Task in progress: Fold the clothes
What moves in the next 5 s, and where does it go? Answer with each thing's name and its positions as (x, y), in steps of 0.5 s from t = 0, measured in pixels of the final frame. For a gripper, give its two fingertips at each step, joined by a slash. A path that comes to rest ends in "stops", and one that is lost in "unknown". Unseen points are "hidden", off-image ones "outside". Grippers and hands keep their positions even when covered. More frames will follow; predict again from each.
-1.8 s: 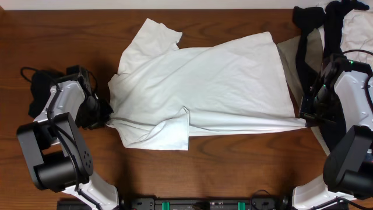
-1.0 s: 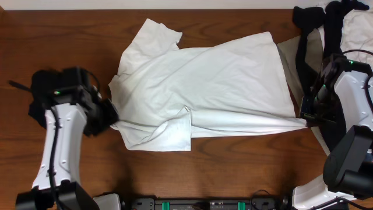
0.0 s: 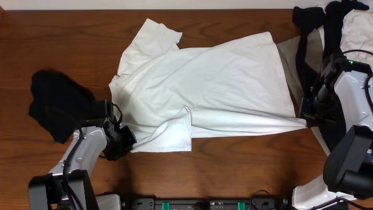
white t-shirt: (200, 92) (200, 93) (200, 94) (198, 85) (197, 80) stops
robot's left gripper: (131, 148)/(131, 147) (131, 148)/(131, 148) (116, 141)/(116, 141) (110, 119)/(111, 119) (107, 109)/(107, 109) (111, 102)/(111, 102) (116, 99)/(116, 98) (115, 100)/(116, 100) (112, 104)/(119, 98) (111, 97)/(118, 92) (132, 104)/(140, 101)
robot's right gripper: (308, 126)/(308, 126) (308, 126)/(308, 126) (307, 127)/(307, 127) (304, 117)/(304, 117) (300, 99)/(300, 99) (298, 91)/(298, 91) (298, 86)/(298, 86) (293, 90)/(293, 90) (292, 90)/(296, 92) (292, 93)/(296, 95) (294, 95)/(298, 97)

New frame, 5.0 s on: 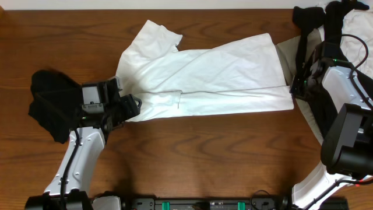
white t-shirt: (196, 78) (196, 78) (196, 78) (196, 78) (199, 78) (199, 78) (199, 78) (196, 79) (192, 82) (187, 85) (186, 86)
robot's left gripper: (132, 104)/(140, 101) (129, 108)/(138, 104) (129, 108)/(138, 104) (129, 108)/(138, 104) (129, 110)/(137, 106) (127, 107)/(137, 103) (139, 112)/(145, 110) (128, 113)/(134, 111) (121, 125)/(126, 122) stops
robot's right gripper: (294, 95)/(298, 97) (289, 96)/(294, 97) (290, 93)/(290, 93) (283, 78)/(283, 78) (296, 83)/(297, 83) (298, 84)/(298, 85) (298, 86)/(298, 86) (297, 91)/(297, 91) (288, 94)/(288, 95) (271, 97)/(272, 98) (268, 100)/(269, 101)

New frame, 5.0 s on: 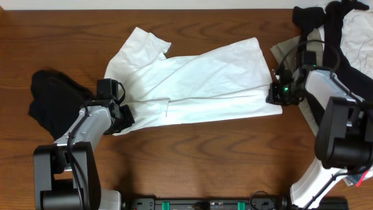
white t-shirt: (186, 86) (187, 94) (192, 102) (194, 107) (196, 110) stops
robot's left gripper: (119, 126)/(126, 124) (117, 132)/(124, 130) (117, 137)/(124, 135) (116, 146)/(121, 145) (102, 122)/(116, 117) (109, 81)/(126, 77) (119, 80)/(135, 77) (118, 80)/(134, 79) (123, 80)/(130, 80) (129, 81)/(130, 81) (127, 79)/(128, 79)
robot's right gripper: (268, 100)/(269, 101) (272, 118)/(272, 118) (280, 127)/(280, 127) (285, 132)/(285, 132) (309, 104)/(313, 105) (303, 101)/(310, 104) (300, 104)/(307, 106) (300, 104)/(307, 107) (301, 105)/(306, 107) (301, 104)/(305, 106) (276, 76)/(287, 78)

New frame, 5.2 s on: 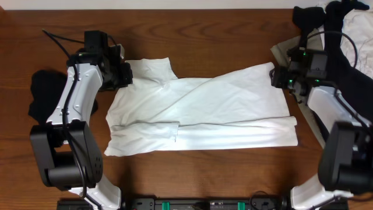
white t-shirt: (196, 111) (196, 111) (196, 111) (196, 112) (200, 116) (203, 121) (204, 126) (205, 130) stops
robot's left gripper: (128, 80)/(128, 80) (128, 82)/(128, 82) (128, 82)/(128, 82) (128, 84)/(128, 84) (129, 98)/(129, 97) (117, 96)/(118, 96) (122, 111)/(122, 111) (117, 122)/(118, 121) (119, 132)/(120, 132) (119, 139)/(120, 138) (115, 149)/(120, 146)
robot's right gripper: (270, 72)/(282, 74) (266, 68)/(279, 69) (264, 66)/(270, 67) (273, 69)/(273, 69) (294, 74)/(294, 74) (300, 95)/(300, 95) (302, 109)/(302, 109) (308, 121)/(308, 121) stops

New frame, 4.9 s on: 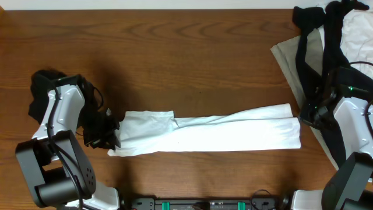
white t-shirt: (205, 132) (205, 132) (205, 132) (204, 132) (204, 132) (204, 132) (204, 132) (203, 131) (201, 128) (197, 124) (201, 126)
robot's left gripper: (117, 148)/(120, 146) (114, 139)/(115, 138) (128, 134)/(128, 133) (126, 123)/(127, 123) (124, 122)/(130, 119) (119, 112)/(127, 109) (125, 119)/(131, 116) (132, 114)/(132, 114) (123, 63)/(124, 63) (129, 79)/(129, 79) (131, 109)/(131, 109)

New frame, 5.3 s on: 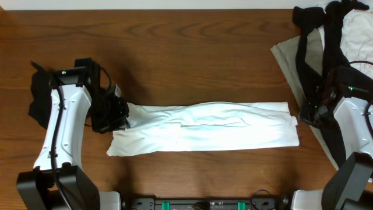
robot's left gripper: (128, 127)/(129, 127) (129, 138)/(130, 138) (122, 114)/(123, 114) (120, 112)/(122, 111) (121, 117)/(126, 115) (122, 121)/(127, 119) stops
robot's right gripper: (306, 120)/(307, 121) (306, 120)/(307, 121) (306, 120)/(307, 121) (306, 120)/(307, 121) (305, 120)/(308, 121) (297, 117)/(300, 118) (291, 124)/(294, 127) (285, 127)/(292, 131) (283, 129)/(291, 134) (287, 130)/(287, 130) (294, 99)/(294, 99)

